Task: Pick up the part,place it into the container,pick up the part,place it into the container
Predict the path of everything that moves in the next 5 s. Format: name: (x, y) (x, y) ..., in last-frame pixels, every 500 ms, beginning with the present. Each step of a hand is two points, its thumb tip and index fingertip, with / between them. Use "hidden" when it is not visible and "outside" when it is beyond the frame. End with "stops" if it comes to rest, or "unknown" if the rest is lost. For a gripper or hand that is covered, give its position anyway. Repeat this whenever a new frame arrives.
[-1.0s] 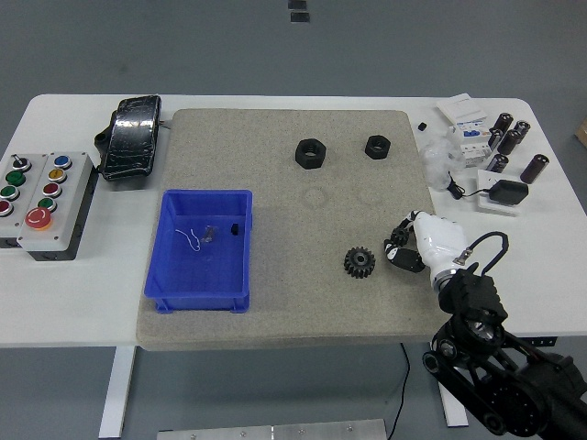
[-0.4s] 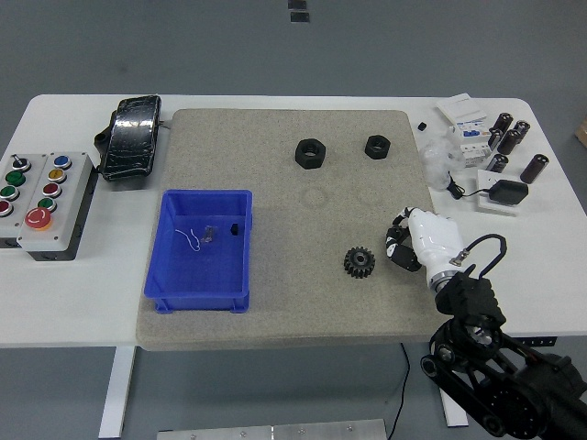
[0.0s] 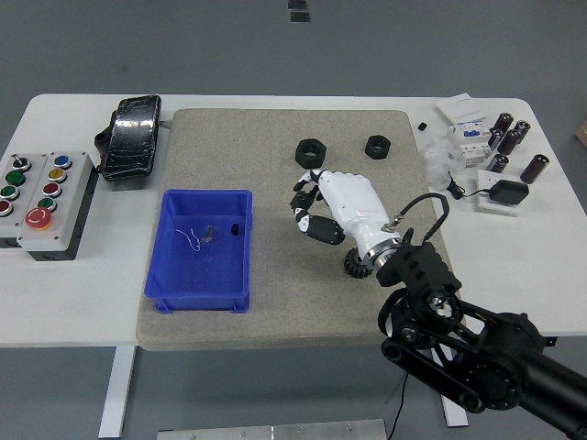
small black gear: (302, 201) (196, 247) (171, 262) stops
large black gear: (360, 262) (360, 262) (360, 262) (360, 262) (360, 262) (360, 262) (344, 242) (261, 220) (205, 239) (186, 284) (186, 284)
white and black robot hand: (296, 210)/(295, 189) (197, 259)/(186, 237) (207, 255)/(199, 223) (338, 243)/(347, 192) (339, 291)/(357, 235) (342, 280)/(355, 244) (334, 260)/(340, 224) (256, 241)/(252, 202) (204, 263)/(192, 220) (209, 280)/(189, 222) (279, 222)/(291, 174)

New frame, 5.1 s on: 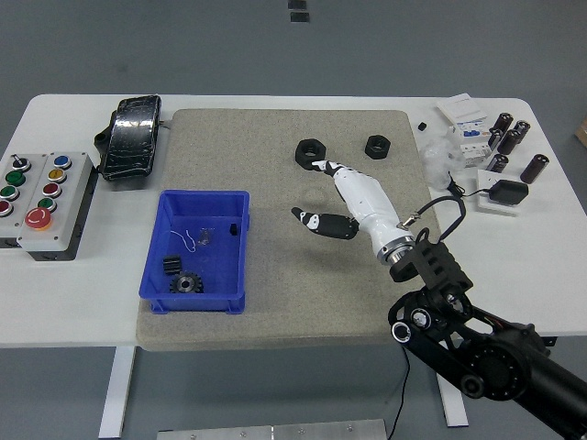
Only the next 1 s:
white and black robot hand: (293, 210)/(312, 164) (361, 204)/(376, 180) (419, 165)/(428, 152)

